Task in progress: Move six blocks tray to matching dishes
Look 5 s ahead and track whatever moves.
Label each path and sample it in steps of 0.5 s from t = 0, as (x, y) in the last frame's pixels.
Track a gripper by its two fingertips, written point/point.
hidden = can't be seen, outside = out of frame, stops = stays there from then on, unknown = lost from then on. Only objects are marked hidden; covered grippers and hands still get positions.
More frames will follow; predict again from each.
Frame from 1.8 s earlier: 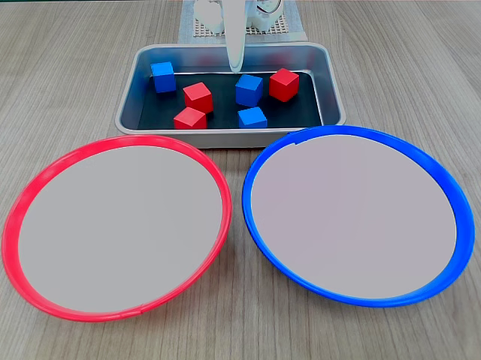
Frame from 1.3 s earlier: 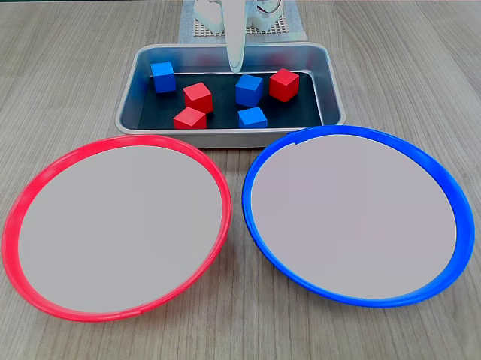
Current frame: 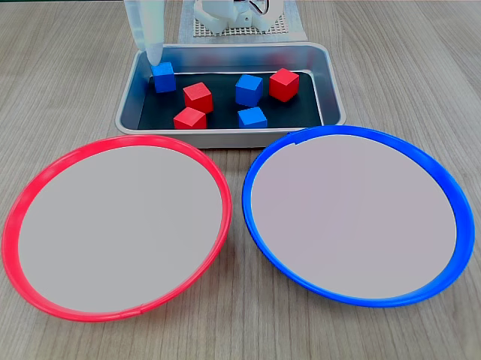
blue block: (163, 77) (170, 74) (201, 70) (299, 121) (347, 215) (358, 254) stops
blue block: (253, 122) (253, 122) (253, 122) (253, 122) (253, 122) (256, 119) (262, 114) (263, 113) (289, 138) (330, 180) (372, 222)
white robot gripper: (142, 50)/(155, 65) (155, 57)/(170, 73) (191, 59)/(209, 78) (285, 109)/(312, 130) (284, 99)/(302, 109) (255, 83)/(268, 90) (240, 110)/(259, 121) (244, 108)/(274, 121) (252, 105)/(282, 116) (263, 102)/(285, 109) (274, 99)/(288, 102)

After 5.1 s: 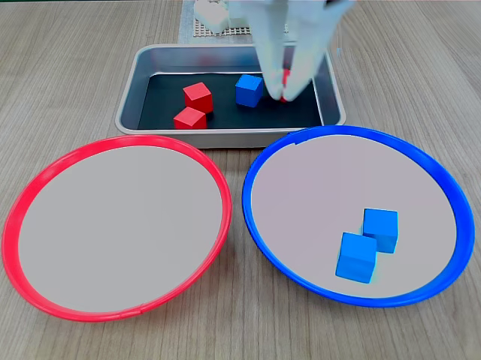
red block: (190, 122) (186, 120) (183, 119) (152, 142) (128, 192) (110, 259) (110, 259) (110, 259) (110, 258) (100, 265) (95, 268)
red block: (198, 99) (198, 99) (198, 98) (204, 90) (206, 87) (206, 87) (206, 87) (202, 79) (176, 133) (144, 237) (139, 259)
white robot gripper: (276, 98)/(289, 101) (222, 107)/(242, 114) (169, 116)/(196, 127) (139, 134)/(159, 153) (145, 111)/(164, 129) (176, 61)/(198, 70) (191, 73)/(219, 86) (188, 73)/(214, 86) (151, 96)/(177, 110) (141, 98)/(158, 105) (212, 78)/(243, 87)

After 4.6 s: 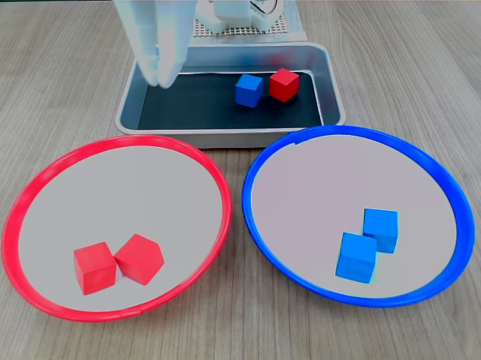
blue block: (249, 90) (249, 90) (240, 89) (286, 74) (343, 220) (340, 222) stops
red block: (283, 85) (283, 85) (283, 85) (283, 85) (283, 85) (283, 85) (283, 85) (273, 81) (206, 93) (161, 196) (156, 230)
white robot gripper: (153, 85)/(165, 88) (226, 76)/(262, 86) (228, 82)/(253, 89) (271, 63)/(305, 72) (325, 111)/(380, 115) (260, 60)/(289, 66) (263, 64)/(296, 78) (261, 72)/(287, 85) (195, 82)/(220, 100) (120, 105)/(142, 121) (179, 34)/(185, 41)

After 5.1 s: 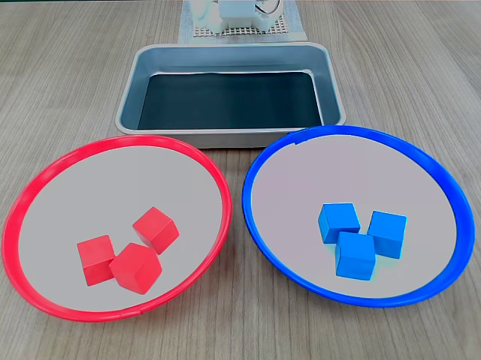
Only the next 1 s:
white robot gripper: (198, 15)/(199, 20) (243, 59)/(245, 64) (235, 67)/(236, 71)

